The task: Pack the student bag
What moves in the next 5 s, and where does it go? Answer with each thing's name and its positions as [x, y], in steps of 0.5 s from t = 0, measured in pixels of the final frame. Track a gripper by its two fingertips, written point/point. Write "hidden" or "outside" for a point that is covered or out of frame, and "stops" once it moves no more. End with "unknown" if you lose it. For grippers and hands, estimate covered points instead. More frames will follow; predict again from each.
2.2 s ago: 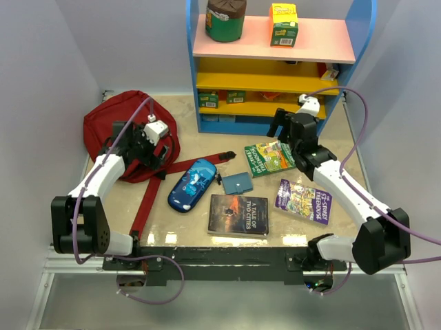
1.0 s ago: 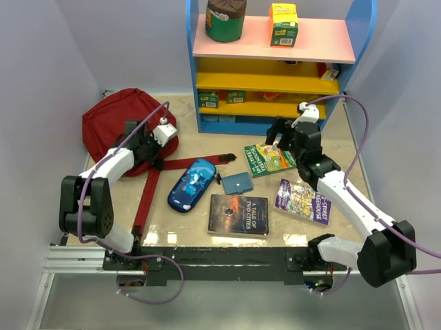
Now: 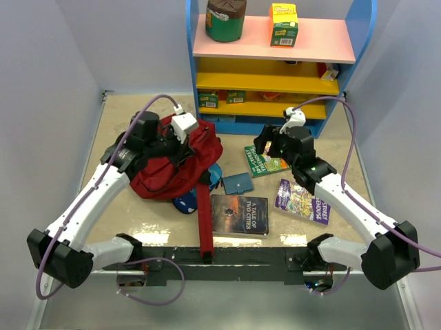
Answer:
red backpack: [175, 158] [186, 169] [183, 170] [184, 171] [185, 171] [190, 174] [191, 176] [190, 177] stops
robot's left gripper: [195, 152]/[195, 152] [213, 164]/[224, 183] [175, 135]/[191, 148] [178, 153]/[189, 165] [183, 171]/[186, 174] [190, 186]/[190, 190] [180, 140]/[185, 156] [188, 141]/[190, 157] [198, 152]/[196, 165] [200, 150]/[197, 161] [199, 161]/[199, 161]
robot's right gripper: [255, 140]/[274, 141] [254, 148]/[274, 149] [221, 152]/[242, 150] [221, 170]/[235, 168] [233, 174]/[238, 173] [242, 171]/[242, 171] [247, 170]/[247, 170] [241, 170]/[241, 170] [234, 173]/[234, 173] [231, 176]/[231, 176] [229, 176]/[229, 176]

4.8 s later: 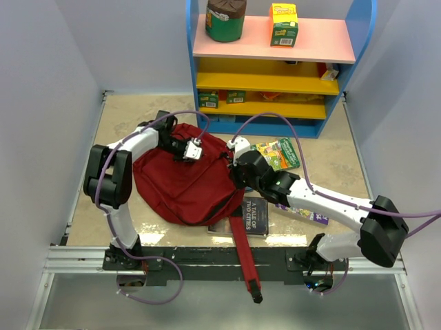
red backpack: [187, 176] [189, 176] [188, 180] [183, 188] stops
robot's left gripper: [199, 156]/[197, 162] [197, 162]/[197, 162] [187, 184]/[187, 184] [184, 179]/[181, 196] [177, 148]/[181, 165] [183, 156]/[184, 172] [187, 162]/[187, 172] [185, 168]/[185, 168] stops
robot's right gripper: [229, 176]/[229, 176] [231, 175]/[231, 175] [240, 163]/[240, 163] [229, 157]/[229, 157] [233, 163]/[233, 163] [232, 163]/[232, 163] [232, 164]/[232, 164] [231, 168]/[237, 165] [204, 138]/[217, 133] [195, 167]/[205, 165] [196, 164]/[196, 164]

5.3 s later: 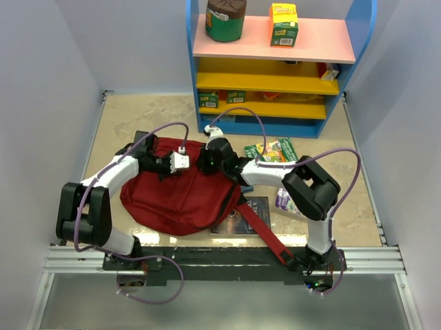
red backpack: [180, 186] [180, 185] [180, 185] [180, 186] [180, 186] [180, 182] [181, 179] [179, 178] [178, 178] stops
robot's left gripper: [182, 174]/[182, 174] [167, 195]/[167, 195] [163, 189]/[163, 195] [172, 170]/[175, 178] [180, 169]/[187, 187] [184, 180]/[185, 181] [178, 171]/[178, 171] [171, 156]/[171, 156] [167, 155]/[167, 155] [167, 158]/[167, 158] [167, 159]/[167, 159]
robot's right gripper: [197, 162]/[197, 162] [198, 162]/[198, 162] [196, 155]/[208, 154] [197, 164]/[208, 162] [200, 174]/[212, 173] [202, 175]/[211, 174] [209, 178]/[216, 177] [213, 182]/[221, 182] [250, 167]/[269, 171] [242, 179]/[261, 182] [239, 182]/[239, 182]

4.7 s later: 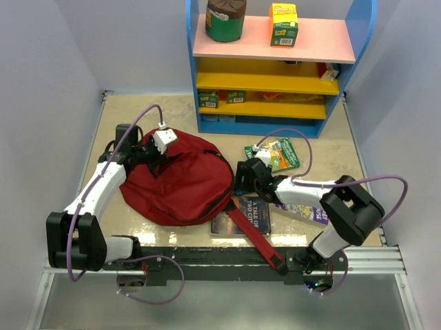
red backpack: [176, 178] [174, 178] [174, 178] [174, 178] [174, 177] [174, 177] [171, 179] [170, 179] [170, 179] [164, 180] [166, 181]
small blue wallet: [237, 184] [237, 184] [236, 161] [209, 158] [183, 170] [181, 163] [175, 165] [175, 166] [175, 166] [165, 170] [166, 171]
robot's left gripper: [167, 158]/[167, 158] [167, 159]/[167, 159] [167, 158]/[167, 158] [168, 156]/[168, 156] [168, 157]/[168, 157] [170, 160]/[170, 160] [170, 164]/[170, 164] [171, 165]/[171, 165] [171, 162]/[171, 162] [172, 161]/[172, 161] [175, 163]/[175, 163]
robot's right gripper: [236, 181]/[254, 183] [240, 181]/[240, 181] [247, 155]/[247, 155] [218, 152]/[218, 152] [187, 165]/[187, 165] [189, 154]/[189, 154] [179, 157]/[179, 157] [182, 163]/[194, 166] [190, 165]/[192, 165] [171, 164]/[171, 164] [171, 160]/[173, 160]

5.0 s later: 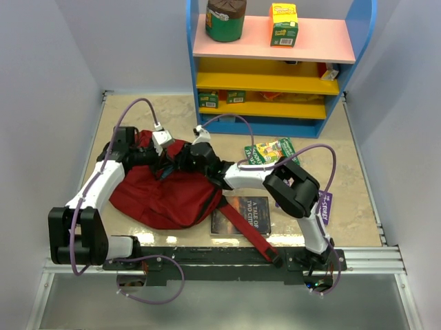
robot's left gripper: [175, 163]/[175, 163] [172, 163]/[172, 163] [173, 163]/[173, 163] [173, 165]/[173, 165] [173, 168]/[173, 168] [171, 168]/[173, 173] [152, 154]/[154, 165] [151, 183]/[150, 189] [151, 191]/[151, 193] [152, 190]/[152, 190] [152, 186]/[152, 186]
robot's right gripper: [172, 159]/[174, 160] [186, 169]/[186, 169] [166, 172]/[166, 172] [174, 171]/[174, 171] [173, 159]/[173, 159] [173, 162]/[177, 162] [187, 165]/[197, 165] [171, 187]/[183, 183] [164, 191]/[175, 187] [151, 206]/[164, 199] [156, 197]/[156, 197]

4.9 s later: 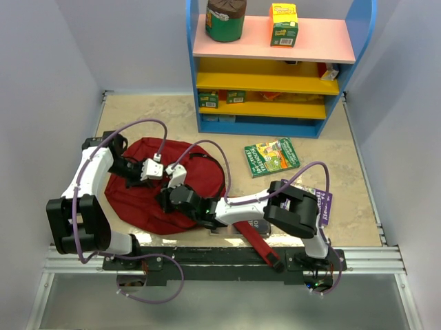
red backpack: [164, 186] [164, 189] [164, 186] [163, 173] [163, 176] [162, 179] [166, 179] [169, 179] [169, 181] [169, 186] [169, 191]
robot's left gripper: [152, 187]/[152, 187] [158, 179]/[158, 179] [165, 163]/[165, 163] [164, 144]/[164, 144] [161, 163]/[161, 163] [156, 171]/[156, 171] [156, 177]/[156, 177] [163, 167]/[163, 167] [166, 171]/[166, 171] [165, 172]/[165, 172] [168, 167]/[168, 167]
robot's right gripper: [156, 198]/[156, 197] [153, 203]/[153, 203] [159, 205]/[159, 205] [177, 190]/[188, 184] [181, 166]/[198, 162] [170, 159]/[182, 155] [189, 162]/[189, 162] [178, 167]/[192, 162] [151, 208]/[166, 198] [144, 198]/[157, 193] [165, 206]/[165, 206]

